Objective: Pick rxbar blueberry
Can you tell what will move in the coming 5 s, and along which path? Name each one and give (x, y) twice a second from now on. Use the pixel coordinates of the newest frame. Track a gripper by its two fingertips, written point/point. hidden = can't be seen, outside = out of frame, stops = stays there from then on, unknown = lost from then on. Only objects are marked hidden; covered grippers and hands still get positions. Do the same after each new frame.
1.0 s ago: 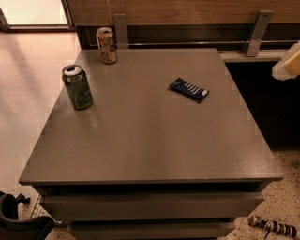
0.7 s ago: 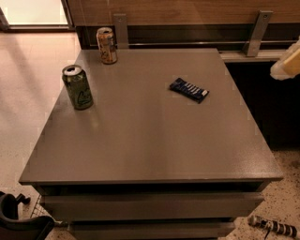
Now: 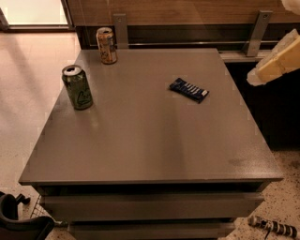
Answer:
robot gripper: (249, 79)/(284, 2) (233, 79)/(267, 11) (218, 78)/(250, 21) (207, 82)/(238, 37) (197, 86)/(226, 54) (189, 91)/(218, 67) (188, 97)/(216, 72) (184, 103)/(210, 75) (180, 107)/(203, 77) (180, 104)/(199, 79) (180, 101)/(194, 80)

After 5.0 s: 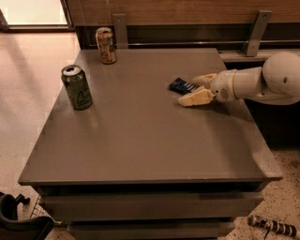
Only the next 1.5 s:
dark blue RXBAR blueberry bar: (189, 90) (187, 91) (191, 84) (195, 77)
robot gripper: (180, 101)/(194, 80) (180, 96)/(187, 85) (185, 89)/(192, 77) (189, 82)/(196, 70)

